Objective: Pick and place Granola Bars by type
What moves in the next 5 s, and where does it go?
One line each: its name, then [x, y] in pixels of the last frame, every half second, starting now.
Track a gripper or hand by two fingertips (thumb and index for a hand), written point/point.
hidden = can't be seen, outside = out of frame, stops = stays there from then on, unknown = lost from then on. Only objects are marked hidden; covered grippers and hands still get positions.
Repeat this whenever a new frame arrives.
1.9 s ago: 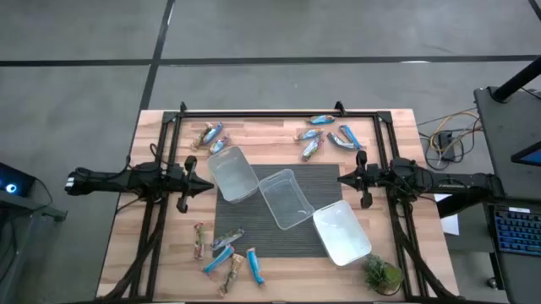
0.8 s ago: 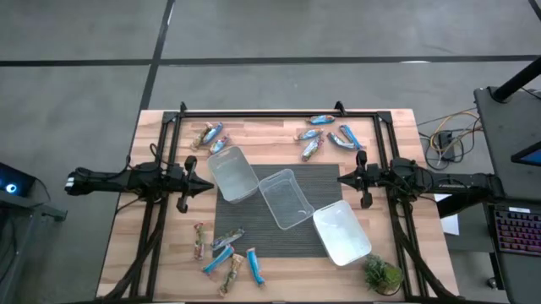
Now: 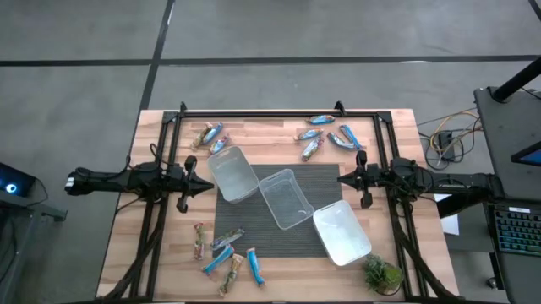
robot's right gripper: [337, 179]/[337, 179] [339, 175]/[339, 175] [339, 175]/[339, 175] [354, 159]/[354, 159] [353, 145]/[353, 145] [334, 125]/[334, 125] [327, 121]/[327, 121] [326, 118]/[326, 118] [324, 122]/[324, 122] [323, 126]/[323, 126] [327, 122]/[327, 122]

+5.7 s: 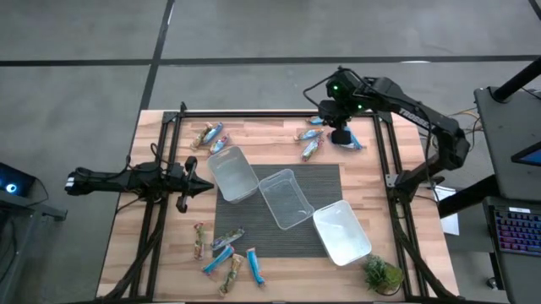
robot's right gripper: [323, 125]/[323, 125] [319, 127]/[319, 127] [317, 130]/[317, 130] [317, 132]/[317, 132] [315, 136]/[312, 129] [317, 147]/[310, 135] [317, 153]/[310, 142] [316, 155]/[309, 143] [315, 158]/[307, 145] stops

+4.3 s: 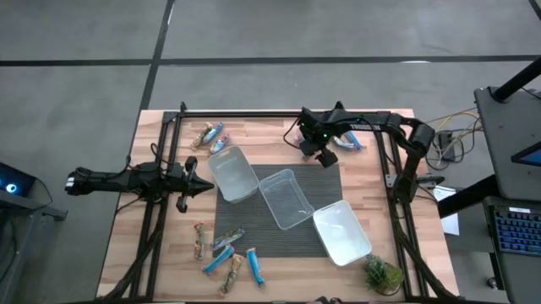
green and silver granola bar: [312, 149] [312, 149] [312, 149] [312, 149] hidden hidden hidden [264, 140] [249, 137] [234, 144] [234, 152]
robot's right gripper: [315, 158]/[307, 147] [313, 159]/[306, 149] [312, 158]/[306, 149] [311, 156]/[309, 152] [304, 145]/[303, 143] [285, 133]/[284, 130] [269, 145]/[268, 142] [257, 143]/[256, 140] [240, 140]/[240, 136] [228, 148]/[228, 145] [226, 157]/[226, 154]

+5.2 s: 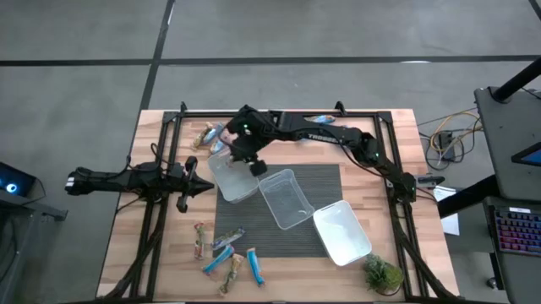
green and silver granola bar: [236, 155] [239, 159] [241, 161] [240, 163] [239, 165] [239, 171] [239, 180] stops
robot's right gripper: [232, 161]/[231, 158] [236, 163]/[234, 162] [239, 165]/[237, 164] [236, 168]/[233, 167] [236, 168]/[233, 167] [240, 171]/[234, 168] [241, 171]/[234, 167] [238, 164]/[236, 162] [249, 156]/[249, 156] [278, 148]/[278, 148] [305, 148]/[305, 148]

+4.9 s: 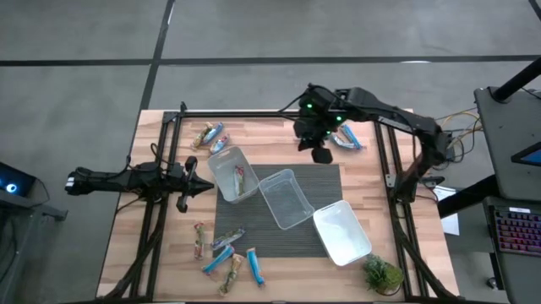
hand on the right: outside outside outside outside [381, 300]/[378, 295] [380, 300]/[376, 295] [378, 301]/[374, 296] [378, 301]/[374, 296] [359, 302]/[370, 296] [352, 302]/[367, 296] [351, 302]/[365, 295]
robot's right gripper: [299, 150]/[299, 150] [325, 133]/[325, 133] [334, 121]/[334, 121] [342, 127]/[342, 127] [346, 138]/[346, 137] [339, 142]/[343, 136] [341, 145]/[346, 133] [341, 145]/[346, 133] [341, 148]/[345, 137] [342, 146]/[347, 135] [340, 150]/[344, 140]

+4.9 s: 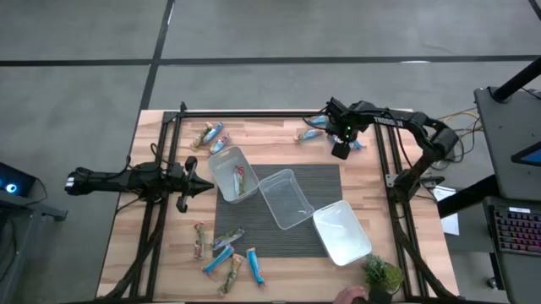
blue granola bar: [341, 141] [341, 141] [341, 141] [341, 141] [341, 141] [340, 141] [338, 138] [325, 139] [297, 141] [273, 145] [257, 151]
robot's right gripper: [340, 149]/[344, 139] [340, 151]/[344, 141] [339, 150]/[342, 141] [339, 150]/[342, 142] [340, 148]/[341, 144] [339, 145]/[340, 143] [337, 142]/[338, 140] [329, 145]/[330, 143] [300, 148]/[300, 146] [270, 152]/[270, 149] [252, 158]/[252, 155]

